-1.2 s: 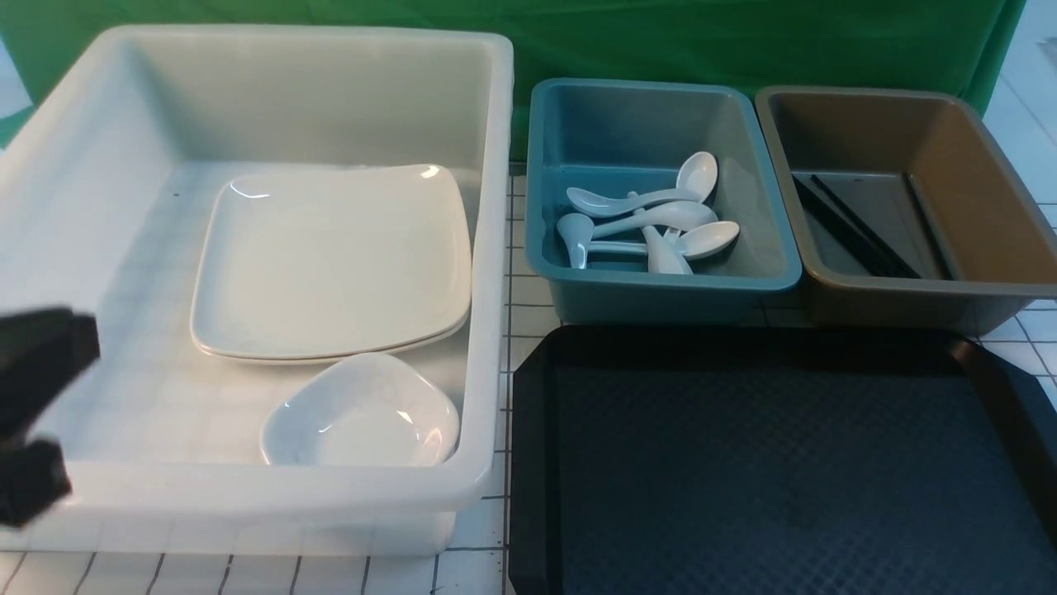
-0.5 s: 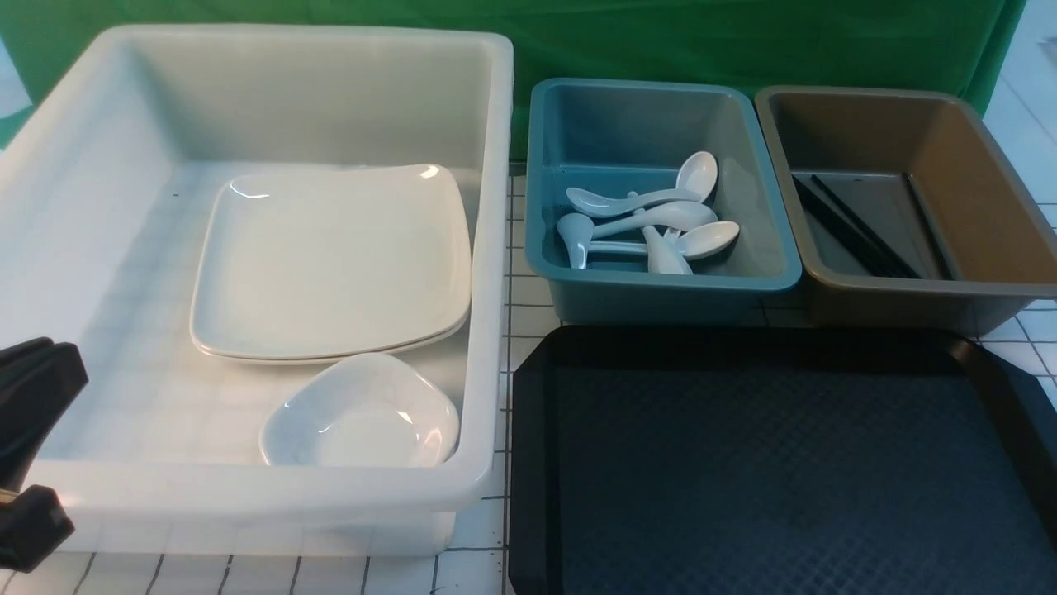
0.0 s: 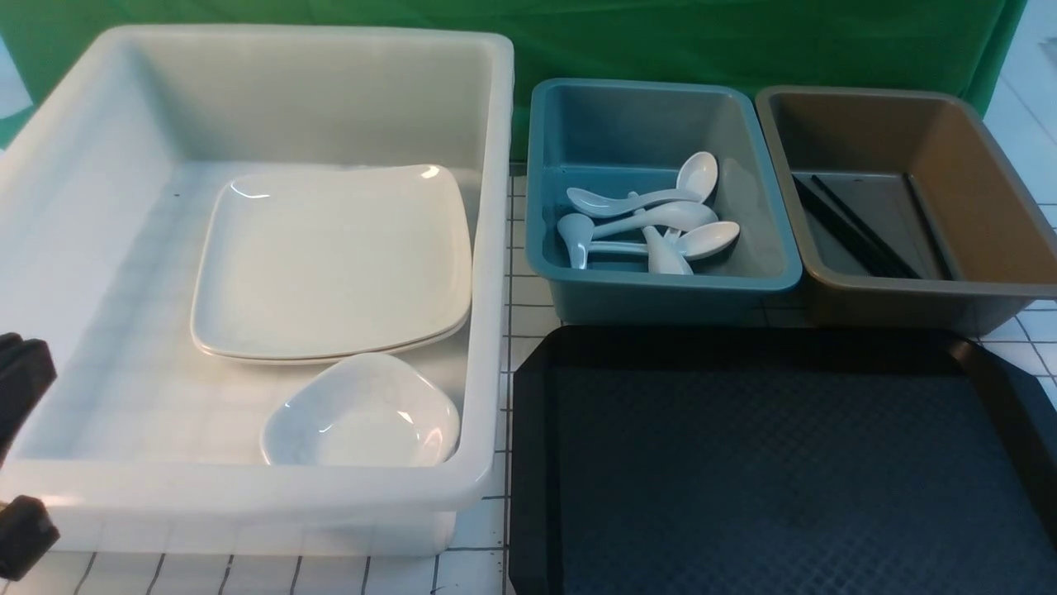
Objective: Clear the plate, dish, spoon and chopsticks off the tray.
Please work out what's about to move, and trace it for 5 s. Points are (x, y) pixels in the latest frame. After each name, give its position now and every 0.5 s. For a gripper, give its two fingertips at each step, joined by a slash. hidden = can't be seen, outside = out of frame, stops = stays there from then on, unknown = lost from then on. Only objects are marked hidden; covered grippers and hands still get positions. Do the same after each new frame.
robot's left gripper: (52, 362)/(54, 363) (1, 518)/(3, 518) (22, 547)/(24, 547) stops

